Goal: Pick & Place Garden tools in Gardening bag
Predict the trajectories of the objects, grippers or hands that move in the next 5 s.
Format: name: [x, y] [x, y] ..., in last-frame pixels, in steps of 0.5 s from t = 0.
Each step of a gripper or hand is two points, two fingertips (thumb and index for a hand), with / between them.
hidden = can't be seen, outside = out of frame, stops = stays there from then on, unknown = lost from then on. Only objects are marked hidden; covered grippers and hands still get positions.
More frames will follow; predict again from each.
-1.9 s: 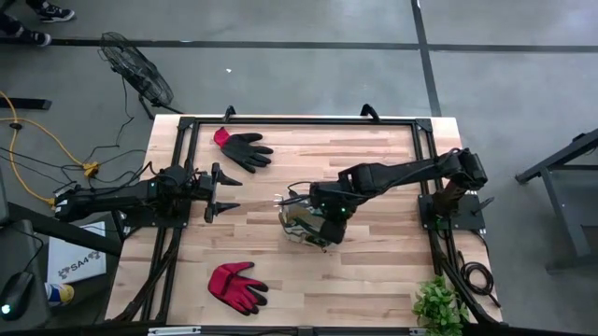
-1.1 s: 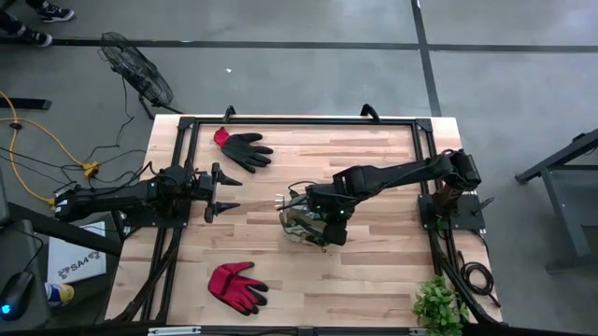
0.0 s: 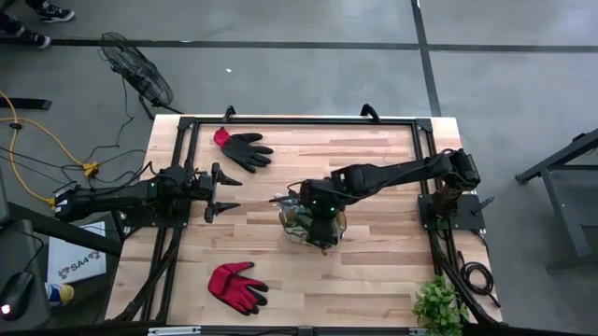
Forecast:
robot's right gripper: [315, 221]/[315, 219] [332, 222]/[332, 220] [334, 225]/[335, 223] [332, 224]/[333, 221] [326, 222]/[327, 218] [317, 213]/[319, 209] [314, 220]/[318, 210] [318, 232]/[320, 220] [338, 236]/[340, 223] [367, 230]/[369, 220] [365, 220]/[365, 211]

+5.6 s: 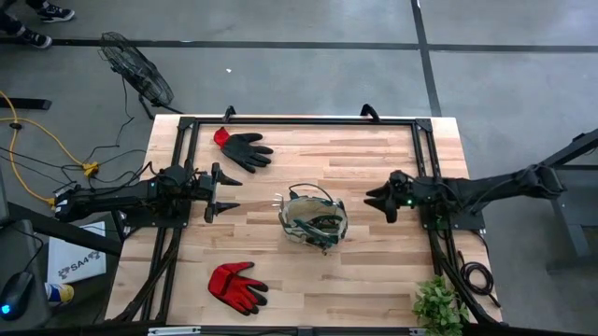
robot's left gripper: [242, 185]/[240, 204] [242, 185]/[240, 204] [242, 185]/[240, 204] [242, 185]/[240, 204] [242, 185]/[240, 204] [242, 185]/[240, 204] [242, 185]/[240, 204] [240, 189]/[238, 203] [240, 186]/[242, 198] [239, 166]/[250, 176] [240, 153]/[254, 163]
robot's right gripper: [364, 201]/[365, 194] [364, 200]/[364, 191] [371, 202]/[371, 191] [375, 197]/[375, 185] stops

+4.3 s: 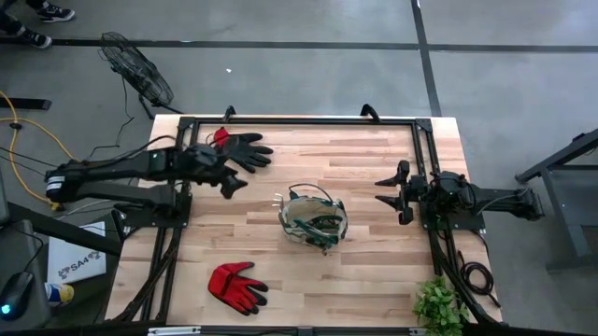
black and red gardening glove: [244, 150] [244, 150] [244, 150] [244, 150] [244, 150] [244, 151] [251, 153] [251, 153] [254, 157] [255, 165] [253, 162]
human hand: outside outside outside [233, 334]/[221, 322] [225, 321]/[218, 304] [229, 313]/[221, 297] [235, 319]/[227, 304] [236, 323]/[229, 308] [242, 331]/[236, 317] [238, 334]/[227, 329] outside
robot's left gripper: [237, 171]/[247, 181] [241, 159]/[254, 169] [235, 141]/[250, 149] [228, 135]/[242, 144] [223, 136]/[237, 145] [224, 143]/[238, 152] [232, 155]/[244, 162] [236, 159]/[242, 163] [241, 164]/[241, 164] [245, 166]/[245, 166] [241, 158]/[241, 158]

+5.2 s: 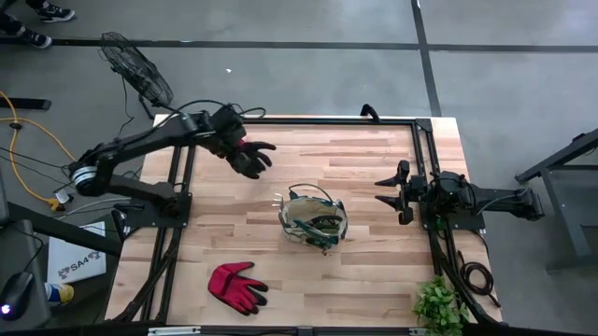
black and red gardening glove: [250, 158] [255, 157] [271, 170] [291, 191] [305, 201] [309, 200] [310, 205] [315, 209] [318, 214] [320, 221] [318, 219]
green patterned gardening bag: [313, 221] [313, 221] [313, 221] [313, 222] [314, 223] [314, 225] [315, 225] [316, 227] [316, 229] stops
robot's left gripper: [242, 155]/[242, 155] [244, 151]/[244, 151] [258, 163]/[258, 163] [284, 184]/[284, 184] [296, 193]/[296, 193] [300, 189]/[300, 189] [299, 195]/[299, 195] [302, 195]/[302, 195] [305, 203]/[305, 203] [308, 211]/[308, 211] [308, 204]/[308, 204]

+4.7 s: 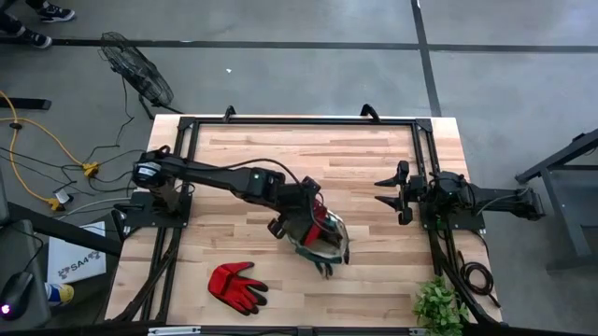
black and red gardening glove: [320, 225] [317, 216] [315, 207] [313, 203] [312, 199] [312, 203] [310, 198] [308, 196] stops
green patterned gardening bag: [318, 235] [316, 229] [315, 224] [314, 225] [314, 225] [314, 229] [313, 225] [313, 221] stops
robot's left gripper: [309, 213]/[309, 213] [307, 192]/[307, 192] [306, 187]/[306, 187] [308, 183]/[308, 183] [307, 181]/[307, 181] [306, 188]/[306, 188] [305, 185]/[305, 185] [297, 179]/[297, 179] stops

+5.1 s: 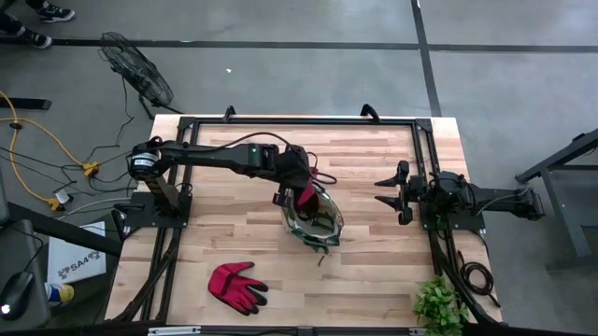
robot's right gripper: [374, 196]/[374, 185] [374, 196]/[374, 185] [375, 197]/[374, 185] [376, 180]/[376, 174] [360, 181]/[363, 175] [341, 185]/[345, 178] [329, 196]/[331, 187] [323, 190]/[326, 179] [326, 193]/[326, 182] [322, 193]/[322, 181] [322, 190]/[321, 182]

